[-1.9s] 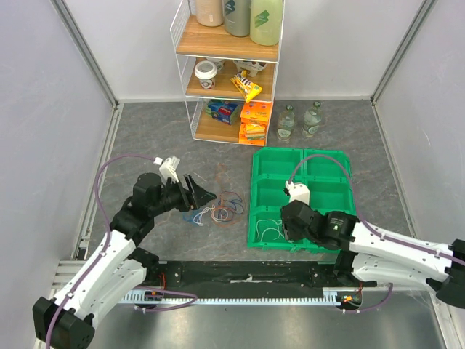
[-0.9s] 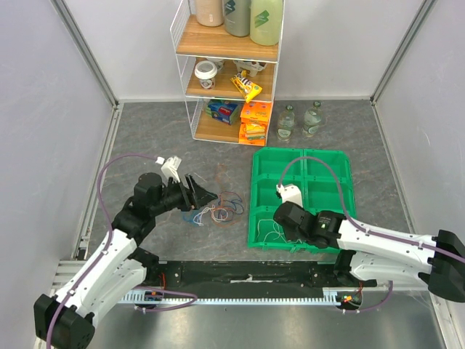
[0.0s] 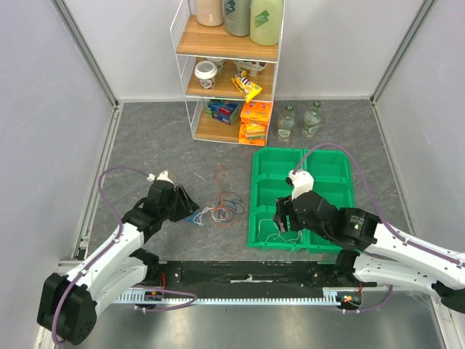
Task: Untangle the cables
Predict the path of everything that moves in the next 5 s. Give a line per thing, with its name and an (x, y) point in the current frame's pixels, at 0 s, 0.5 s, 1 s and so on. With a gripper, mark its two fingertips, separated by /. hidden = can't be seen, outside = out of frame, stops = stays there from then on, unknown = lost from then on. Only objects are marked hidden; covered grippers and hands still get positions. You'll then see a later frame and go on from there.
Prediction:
light blue cable: (193, 217) (193, 217) (185, 210) (187, 198) (220, 211) hidden hidden hidden hidden hidden (283, 199)
robot's left gripper: (189, 210)/(197, 206) (192, 213)/(197, 211) (184, 200)/(184, 200) (179, 184)/(179, 184) (224, 191)/(224, 191) (237, 206)/(237, 206) (229, 196)/(235, 202) (197, 192)/(210, 191) (201, 204)/(217, 202) (197, 207)/(214, 203) (193, 211)/(211, 206)
robot's right gripper: (274, 218)/(291, 210) (273, 220)/(291, 213) (272, 221)/(289, 213) (266, 223)/(284, 214) (246, 218)/(260, 203) (230, 222)/(237, 213) (248, 209)/(248, 209) (275, 174)/(275, 174) (284, 186)/(284, 186) (279, 198)/(279, 198) (274, 200)/(289, 197)

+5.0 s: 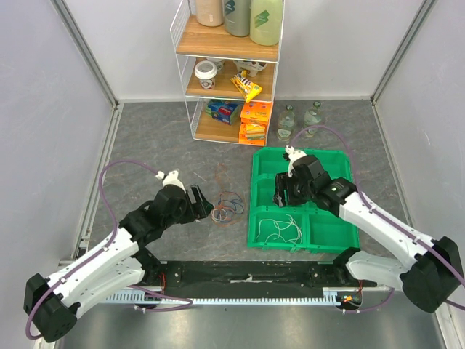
white cable: (209, 214) (209, 214) (211, 214) (211, 208) (209, 207) (191, 200) (162, 192) (168, 194) (166, 196) (189, 212) (197, 224)
dark blue cable: (230, 207) (230, 207) (230, 207) (226, 201) (223, 200) (222, 196) stops
robot's left gripper: (193, 211)/(211, 206) (192, 210)/(208, 205) (192, 212)/(206, 210) (200, 205)/(200, 205) (201, 205)/(201, 205) (186, 200)/(186, 200) (122, 185)/(122, 185) (139, 179)/(139, 179) (137, 171)/(137, 171) (181, 192)/(181, 192) (190, 215)/(190, 215)
robot's right gripper: (274, 200)/(289, 197) (281, 209)/(296, 203) (280, 215)/(295, 210) (253, 220)/(266, 214) (215, 209)/(226, 201) (226, 195)/(226, 195) (231, 195)/(231, 195) (225, 195)/(235, 190) (206, 202)/(218, 189) (206, 200)/(220, 186) (206, 219)/(217, 209)

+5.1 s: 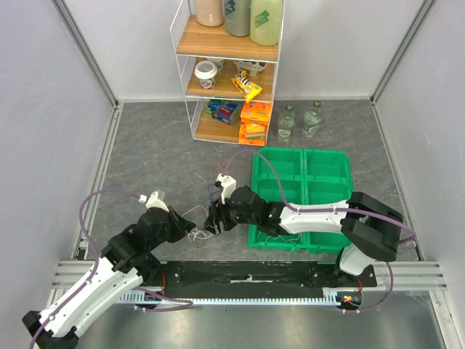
white cable: (198, 227) (205, 234) (203, 231) hidden (206, 236) (206, 236) (203, 233) (204, 224) (247, 190) (274, 220) (279, 232)
robot's left gripper: (194, 224)/(194, 224) (196, 230)/(202, 226) (185, 215)/(198, 207) (157, 204)/(169, 197) (153, 204)/(165, 198) (153, 205)/(166, 198) (154, 204)/(167, 198) (158, 203)/(170, 197) (166, 201)/(179, 195) (195, 207)/(209, 203) (212, 214)/(224, 212)
robot's right gripper: (204, 226)/(216, 218) (211, 235)/(224, 228) (208, 241)/(226, 229) (195, 238)/(210, 219) (190, 237)/(206, 216) (195, 234)/(209, 217) (198, 231)/(205, 222) (204, 222)/(204, 222) (250, 186)/(250, 186) (281, 216)/(281, 216) (271, 215)/(292, 208)

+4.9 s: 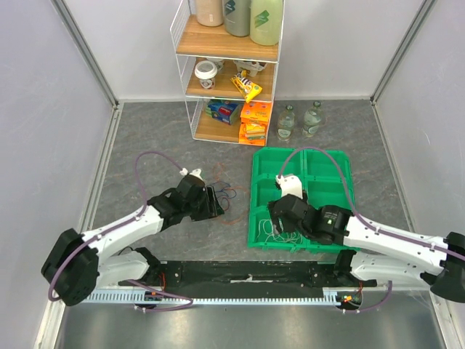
orange cable: (224, 201) (224, 201) (220, 195) (198, 187) (189, 185) (183, 185) (177, 173) (171, 168) (173, 175) (186, 183) (195, 197)
dark blue cable: (221, 196) (221, 196) (221, 196) (217, 197) (209, 211) (203, 212) (186, 222) stops
robot's left gripper: (210, 214)/(222, 212) (219, 214)/(219, 214) (203, 193)/(203, 193) (178, 177)/(178, 177) (176, 180)/(176, 180) (170, 185)/(170, 185) (174, 191)/(174, 191) (175, 191)/(187, 195) (175, 188)/(188, 199) (183, 184)/(192, 193) (198, 185)/(199, 185)
robot's right gripper: (274, 221)/(294, 214) (268, 215)/(289, 208) (263, 221)/(282, 212) (225, 223)/(242, 208) (198, 210)/(208, 200) (188, 192)/(188, 192) (175, 155)/(175, 155) (170, 159)/(170, 159) (182, 178)/(182, 178) (195, 194)/(195, 194) (196, 214)/(196, 214)

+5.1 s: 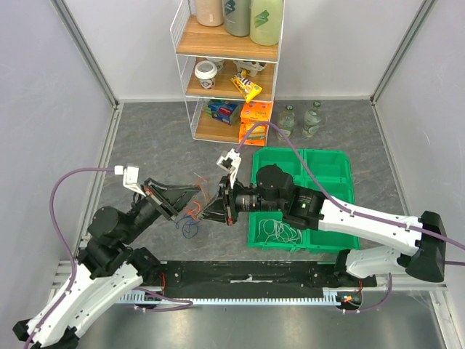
orange cable: (197, 201) (215, 213) (228, 216) (237, 196) (246, 173) (260, 156) (275, 140) (279, 133) (278, 130) (278, 153) (284, 162)
robot's left gripper: (200, 186)/(200, 186) (218, 192)/(218, 192) (239, 198)/(239, 198) (252, 174)/(252, 174) (260, 152)/(260, 152) (261, 139)/(262, 139) (241, 141)/(254, 141) (193, 146)/(212, 143) (180, 165)/(200, 159) (181, 170)/(200, 164) (184, 190)/(203, 184)
robot's right gripper: (198, 215)/(198, 215) (226, 213)/(239, 199) (231, 212)/(245, 189) (225, 208)/(240, 187) (225, 186)/(244, 168) (243, 161)/(243, 161) (271, 145)/(271, 145) (281, 129)/(281, 129) (275, 143)/(275, 143) (274, 156)/(274, 156) (278, 163)/(278, 163)

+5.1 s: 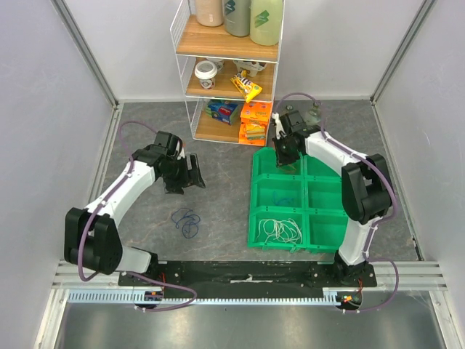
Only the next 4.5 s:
orange cable: (285, 164) (279, 165) (274, 167) stops
dark blue cable: (187, 222) (187, 222) (187, 222) (187, 223) (190, 219) (211, 190) (233, 163) (241, 149) (246, 138) (250, 130)
robot's left gripper: (184, 192)/(203, 186) (183, 202)/(203, 196) (178, 207)/(199, 199) (185, 218)/(201, 213) (192, 222)/(193, 222) (220, 180)/(220, 180) (240, 156)/(240, 156) (247, 143)/(247, 143) (250, 137)/(250, 137) (253, 137)/(253, 137)
robot's right gripper: (278, 166)/(278, 166) (276, 175)/(282, 173) (274, 161)/(290, 156) (276, 157)/(292, 151) (274, 160)/(290, 154) (258, 162)/(271, 156) (243, 164)/(250, 154) (235, 161)/(248, 148) (234, 153)/(249, 141) (240, 146)/(247, 141)

